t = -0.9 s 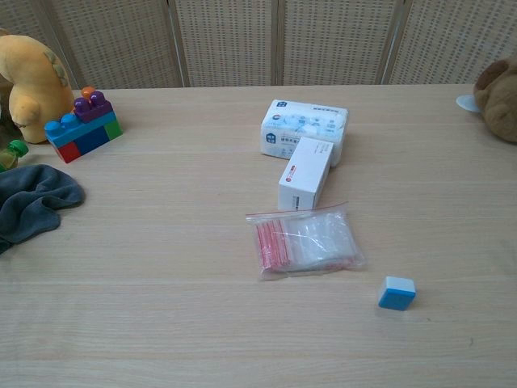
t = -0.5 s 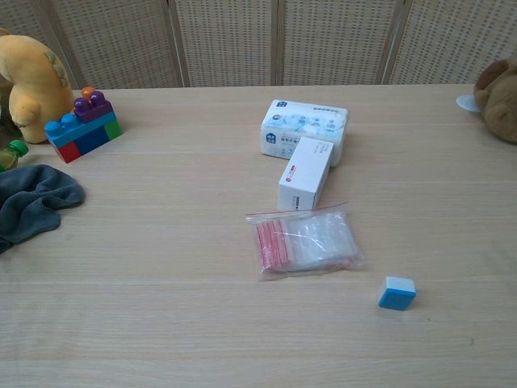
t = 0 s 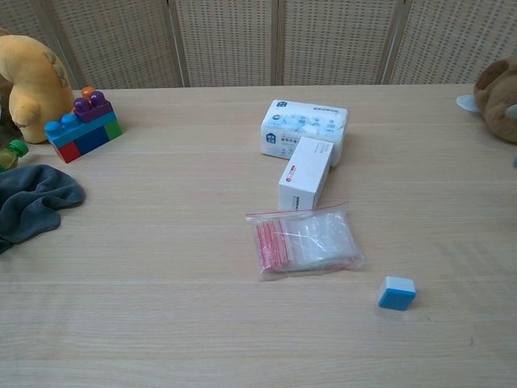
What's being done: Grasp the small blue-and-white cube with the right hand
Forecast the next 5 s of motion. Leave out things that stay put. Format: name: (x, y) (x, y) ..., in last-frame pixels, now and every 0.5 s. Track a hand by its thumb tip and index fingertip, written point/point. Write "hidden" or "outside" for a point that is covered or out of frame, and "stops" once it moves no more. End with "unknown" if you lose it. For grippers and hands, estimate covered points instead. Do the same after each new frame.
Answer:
small blue-and-white cube: (397, 293) (397, 293) (397, 293) (397, 293) (397, 293) (397, 293) (397, 295) (397, 293) (397, 294) (396, 289) (393, 266)
five-fingered robot hand: (515, 202)/(515, 166) (497, 248)/(481, 215) (452, 268)/(428, 236) (415, 285)/(390, 250) (404, 291)/(380, 253) (403, 293)/(380, 252) (408, 294)/(385, 253) (404, 298)/(380, 256) (401, 302)/(382, 265) (404, 298)/(395, 277) (401, 276)/(392, 255)

